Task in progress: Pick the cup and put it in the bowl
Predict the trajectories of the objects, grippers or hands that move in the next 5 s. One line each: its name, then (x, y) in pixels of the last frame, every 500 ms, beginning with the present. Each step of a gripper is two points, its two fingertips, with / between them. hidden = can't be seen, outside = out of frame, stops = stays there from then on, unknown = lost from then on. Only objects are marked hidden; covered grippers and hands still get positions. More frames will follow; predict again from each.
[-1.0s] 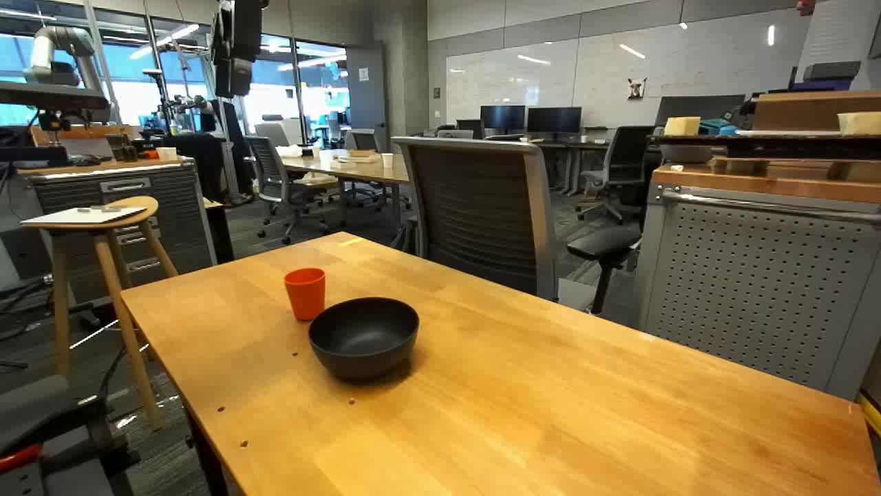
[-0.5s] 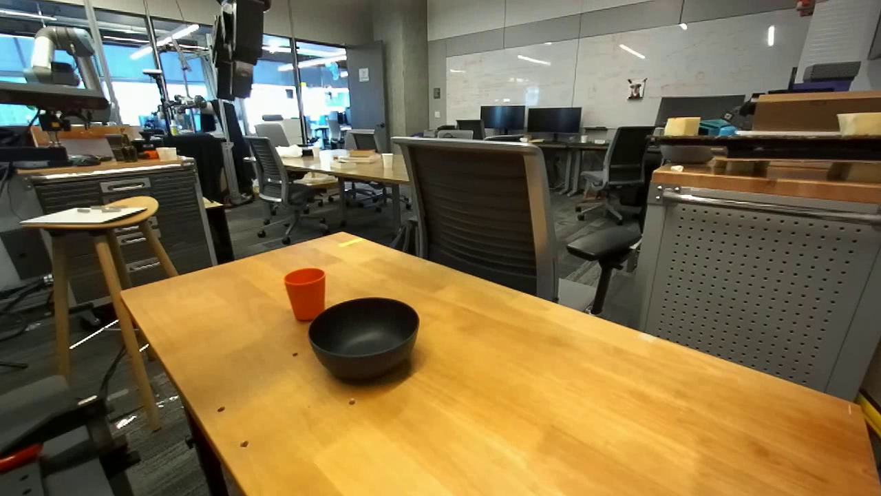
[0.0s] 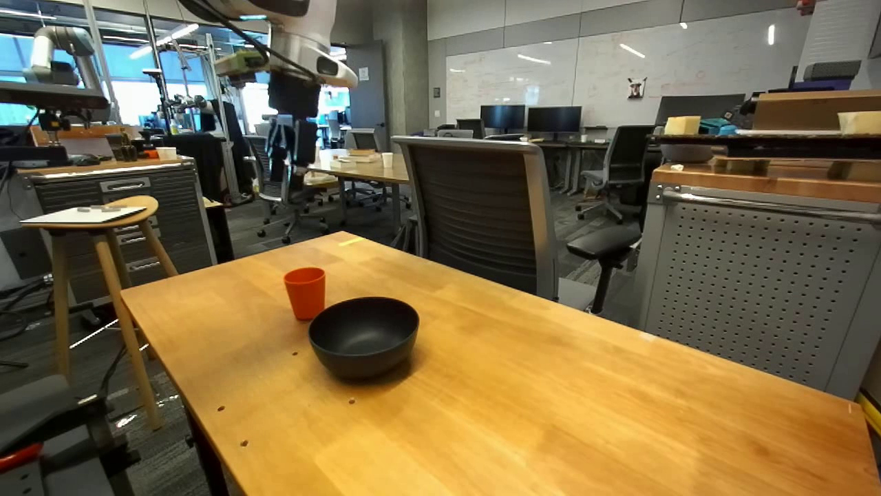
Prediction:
orange cup: (306, 293) (306, 293) (303, 294) (300, 295) (303, 294) (327, 267) (345, 266) (345, 302) (349, 313) (354, 323) (358, 332)
gripper: (296, 191)/(278, 184) (310, 242)/(296, 232) (305, 277)/(295, 266) (296, 301)/(291, 294) (304, 292)/(303, 291) (327, 264)/(326, 264) (342, 236)/(342, 236) (337, 289)/(338, 288) (353, 325)/(353, 324) (348, 295)/(354, 284) (281, 184)/(284, 186)

